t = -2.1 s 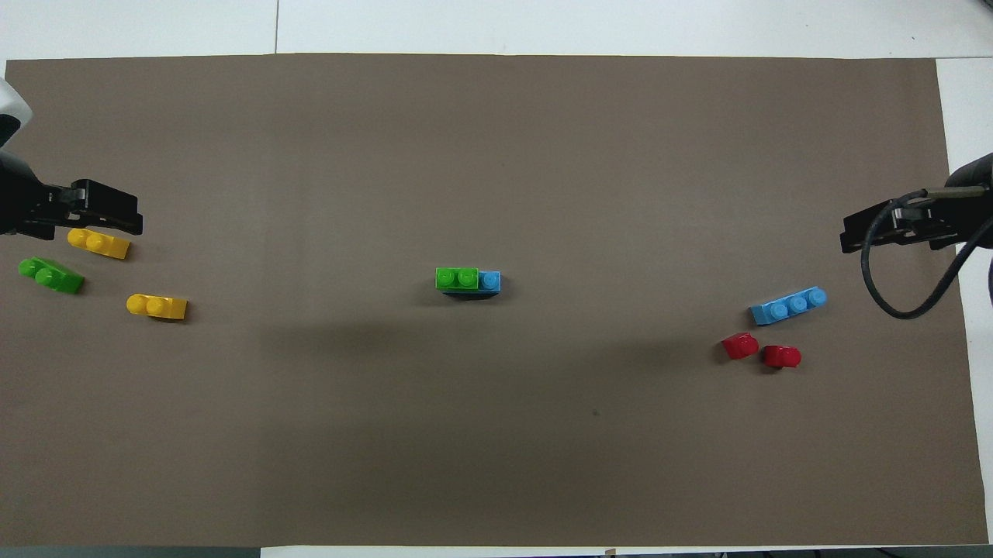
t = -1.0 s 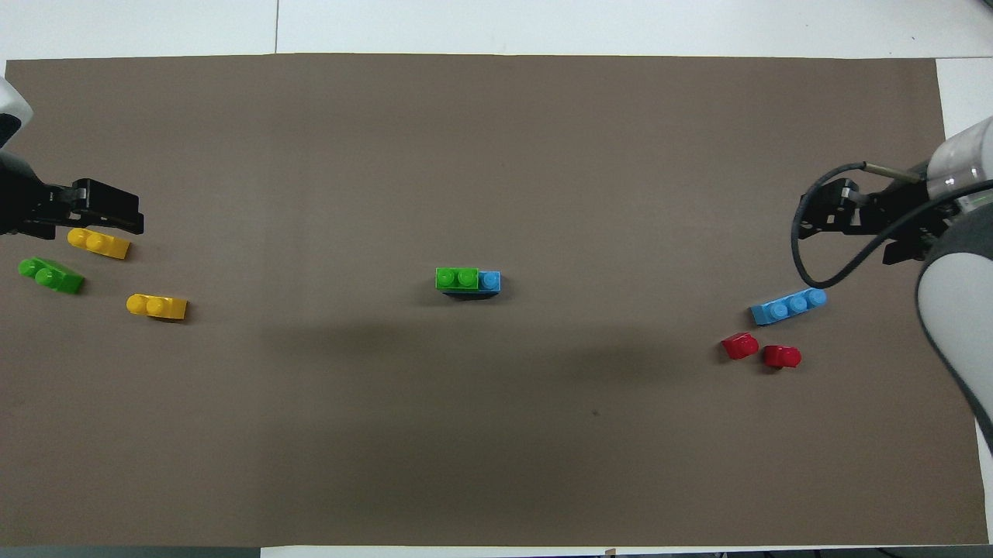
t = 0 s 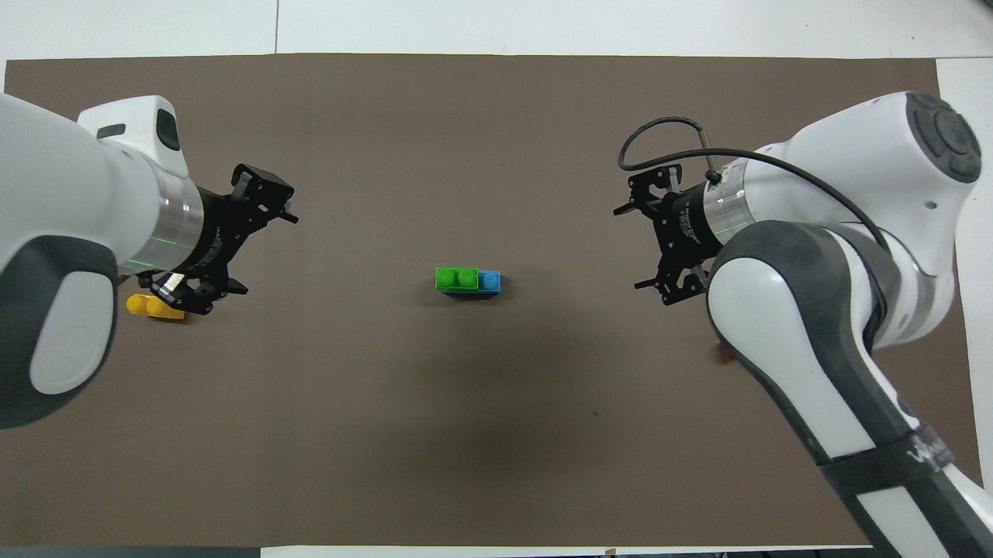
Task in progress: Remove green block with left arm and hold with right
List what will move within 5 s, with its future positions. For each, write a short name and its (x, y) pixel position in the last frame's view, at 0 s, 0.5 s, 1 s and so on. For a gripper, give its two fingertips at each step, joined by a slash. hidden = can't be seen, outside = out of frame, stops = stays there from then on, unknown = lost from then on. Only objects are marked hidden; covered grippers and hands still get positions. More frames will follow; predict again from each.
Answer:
green block: (458, 279) (458, 279) (458, 279) (458, 279) (458, 279) hidden hidden (458, 285) hidden hidden (346, 238)
long blue block: (470, 284) (470, 284) (470, 284) (470, 284) (470, 284) (470, 285) (470, 287) (472, 285) (473, 281) (480, 278) (544, 264)
robot's left gripper: (286, 216)/(240, 281) (363, 244)/(345, 318) (422, 255)/(425, 323) (439, 255)/(449, 317) (442, 256)/(453, 314) (442, 249)/(454, 305) (441, 246)/(453, 302) (446, 261)/(452, 296) (451, 272)/(453, 292) (417, 249)/(420, 271) (349, 223)/(350, 246)
robot's right gripper: (639, 281)/(619, 215) (583, 283)/(569, 220) (553, 290)/(543, 230) (526, 296)/(519, 240) (504, 304)/(498, 250) (496, 307)/(490, 260) (493, 295)/(490, 276) (495, 291)/(492, 272) (496, 289)/(493, 269) (496, 288)/(493, 269) (569, 251)/(564, 231)

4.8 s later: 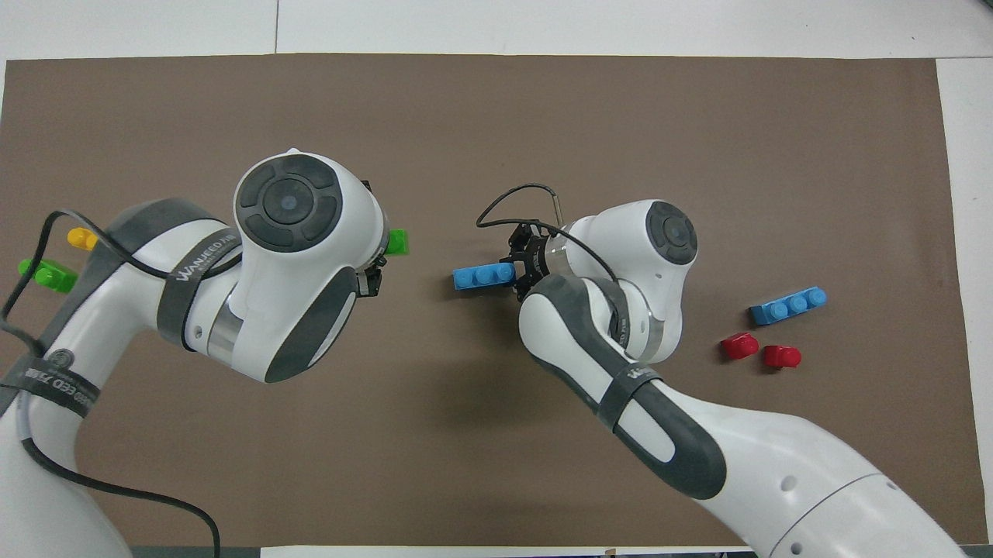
green block: (382, 242) (302, 233) (226, 226) (179, 226) (186, 223) stops
long blue block: (487, 274) (613, 252) (707, 239) (716, 249) stops
robot's left gripper: (372, 231)/(374, 254) (306, 213)/(304, 237) (220, 213)/(214, 234) (169, 208)/(162, 228) (181, 207)/(174, 226) (182, 205)/(175, 223) (186, 181)/(165, 228) (180, 153)/(149, 203) (167, 157)/(117, 203) (122, 200)/(40, 219) (106, 246)/(17, 257)
robot's right gripper: (509, 282)/(506, 262) (665, 232)/(660, 212) (724, 247)/(720, 228) (736, 255)/(732, 236) (745, 264)/(735, 219) (786, 252)/(765, 194) (871, 239)/(812, 200) (895, 247)/(814, 237) (917, 237)/(835, 237) (922, 243)/(838, 244) (930, 248)/(845, 253)

